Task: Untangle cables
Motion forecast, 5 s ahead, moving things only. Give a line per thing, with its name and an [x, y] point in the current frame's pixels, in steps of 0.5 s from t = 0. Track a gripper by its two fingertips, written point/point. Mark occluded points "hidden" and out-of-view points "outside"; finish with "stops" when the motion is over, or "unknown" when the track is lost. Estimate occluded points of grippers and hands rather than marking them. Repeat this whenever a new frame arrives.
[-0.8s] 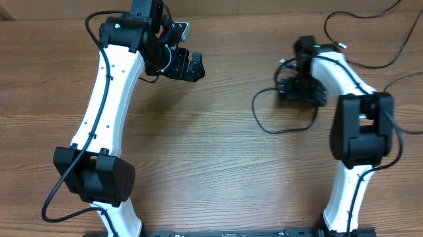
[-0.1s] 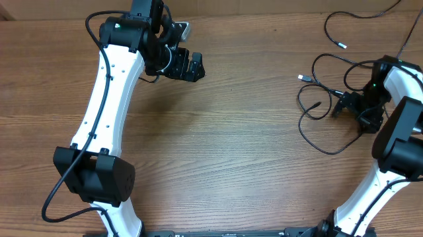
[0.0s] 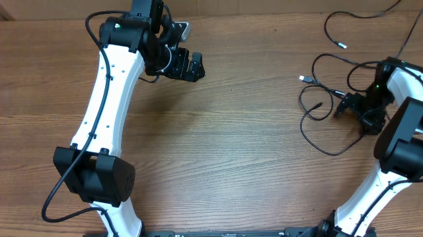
looped black USB cable: [329, 117] [333, 118] [336, 120] stops
robot's left gripper: [174, 71]/[204, 74] [174, 71]/[204, 74] [174, 71]/[204, 74] [174, 71]/[204, 74] [172, 71]/[202, 74] [165, 47]/[198, 59] [135, 69]/[176, 82] [111, 122]/[150, 125] [111, 141]/[146, 137] stops
robot's right gripper: [338, 118]/[362, 134] [355, 101]/[382, 119] [330, 74]/[364, 86] [322, 74]/[356, 84] stops

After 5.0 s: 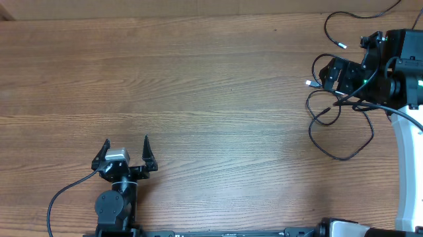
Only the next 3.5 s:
robot's right gripper: [322, 74]/[356, 84] [330, 56]/[366, 63] [331, 73]/[373, 68] [315, 120]/[353, 113] [309, 132]/[343, 127] [307, 133]/[341, 130] stops

